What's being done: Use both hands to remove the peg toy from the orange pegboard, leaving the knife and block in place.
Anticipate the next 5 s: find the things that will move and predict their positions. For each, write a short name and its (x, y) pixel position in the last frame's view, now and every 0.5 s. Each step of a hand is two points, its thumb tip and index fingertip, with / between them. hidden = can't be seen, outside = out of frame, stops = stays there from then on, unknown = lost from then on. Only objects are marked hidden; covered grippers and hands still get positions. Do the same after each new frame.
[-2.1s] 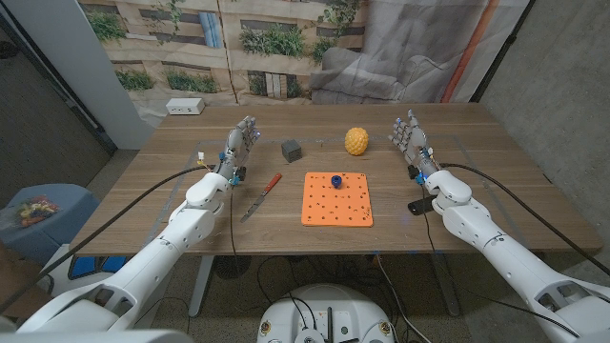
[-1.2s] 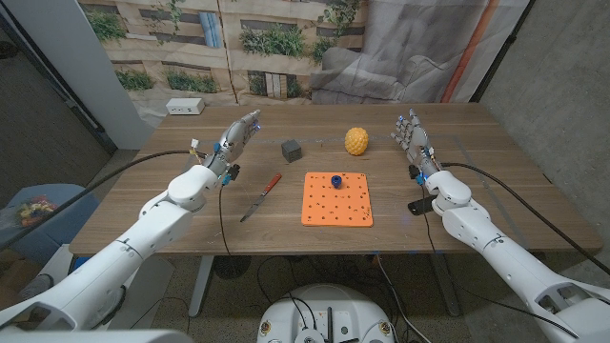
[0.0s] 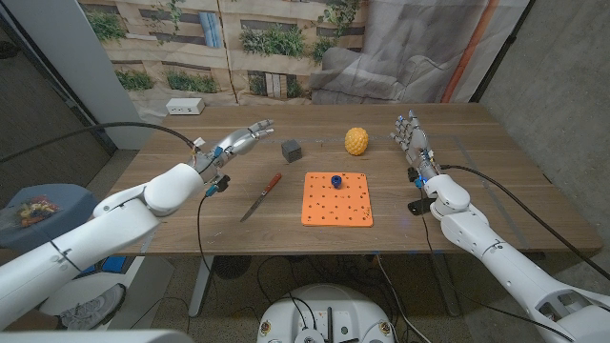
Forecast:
left robot hand: (274, 131)/(273, 121) (283, 143)/(281, 130) (295, 155)/(295, 142) (303, 170)/(302, 154) (311, 184)/(310, 167) (315, 199)/(317, 180) (320, 212)/(323, 193) (325, 219)/(328, 201) (326, 225)/(329, 208) stops

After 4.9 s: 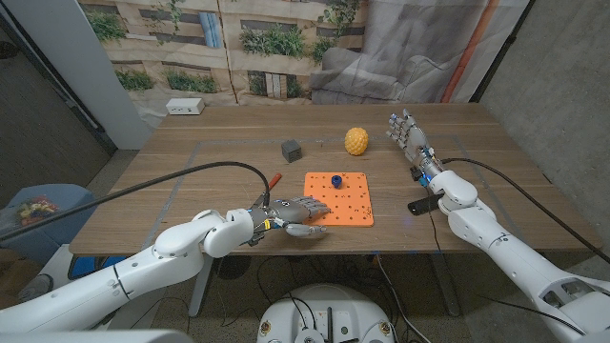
right robot hand: (409, 117)/(404, 110) (402, 113)/(397, 104) (389, 111)/(386, 103) (376, 112)/(374, 105) (363, 120)/(363, 109) (355, 132)/(355, 113) (351, 144)/(350, 119) (349, 155)/(342, 127) (346, 163)/(334, 135) (349, 165)/(332, 142) (345, 174)/(331, 149)

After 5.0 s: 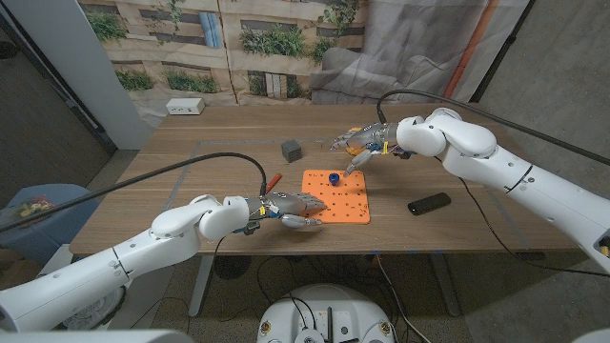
right robot hand: (345, 174)/(331, 149) (345, 179)/(331, 153) (343, 183)/(330, 158) (341, 186)/(330, 162) (340, 188)/(330, 166) (339, 188)/(330, 168) (338, 186)/(330, 170) stops

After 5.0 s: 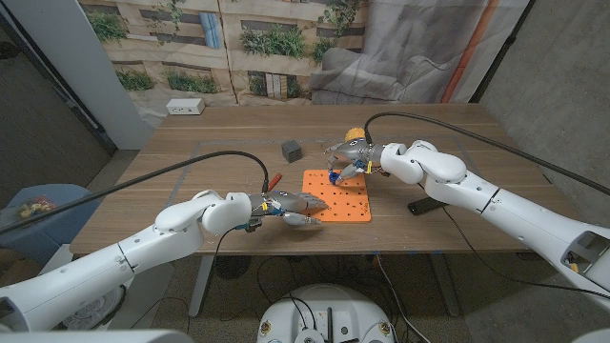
blue peg toy: (334, 178) (334, 177) (334, 177) (334, 176) (334, 175) (335, 174) (335, 172) (335, 170) (335, 163) (340, 157) (348, 151)
right robot hand: (336, 183)/(330, 171) (336, 182)/(331, 171) (336, 181)/(331, 170) (336, 179)/(332, 169) (335, 178)/(333, 167) (335, 175)/(334, 166) (335, 172)/(335, 165) (335, 171)/(335, 162) (337, 163)/(336, 155) (342, 156)/(341, 148) (350, 151)/(349, 143)

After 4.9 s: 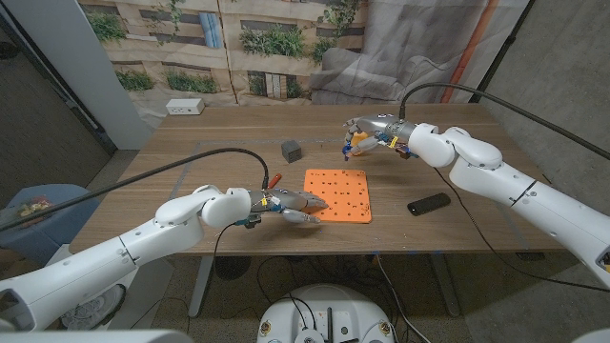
blue peg toy: (346, 152) (356, 147) (365, 145) (373, 145) (381, 147) (390, 147) (390, 149) (391, 151) (390, 154) (389, 156) (388, 159)
left robot hand: (320, 220)/(329, 206) (319, 220)/(327, 206) (319, 219)/(327, 206) (319, 212)/(325, 200) (322, 200)/(328, 185) (323, 184)/(325, 169) (316, 170)/(316, 155) (309, 157)/(307, 142) (301, 147)/(297, 133) (293, 141)/(287, 128) (285, 134)/(277, 122)
right robot hand: (348, 152)/(347, 144) (359, 148)/(358, 139) (367, 148)/(367, 138) (372, 149)/(375, 137) (381, 149)/(383, 139) (390, 150)/(392, 139) (390, 152)/(391, 141) (391, 155)/(391, 144) (390, 158)/(390, 146) (389, 160)/(389, 149) (388, 162)/(387, 152)

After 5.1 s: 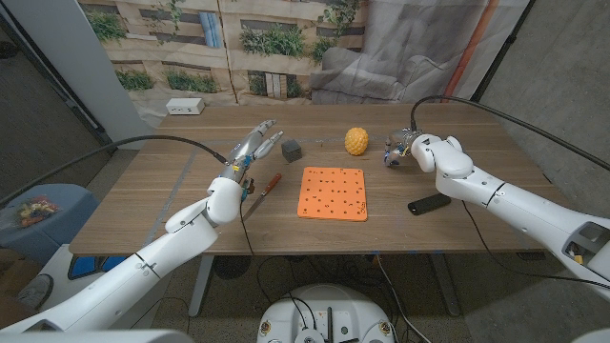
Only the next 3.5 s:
left robot hand: (283, 132)/(275, 121) (279, 130)/(271, 120) (274, 128)/(267, 118) (270, 126)/(263, 117) (266, 125)/(259, 117) (262, 123)/(255, 116) (259, 120)/(253, 113) (258, 117)/(252, 110)
right robot hand: (388, 163)/(387, 152) (386, 161)/(386, 148) (384, 159)/(384, 143) (382, 155)/(383, 137) (380, 146)/(384, 127) (378, 134)/(386, 117) (379, 120)/(391, 108) (388, 109)/(396, 104)

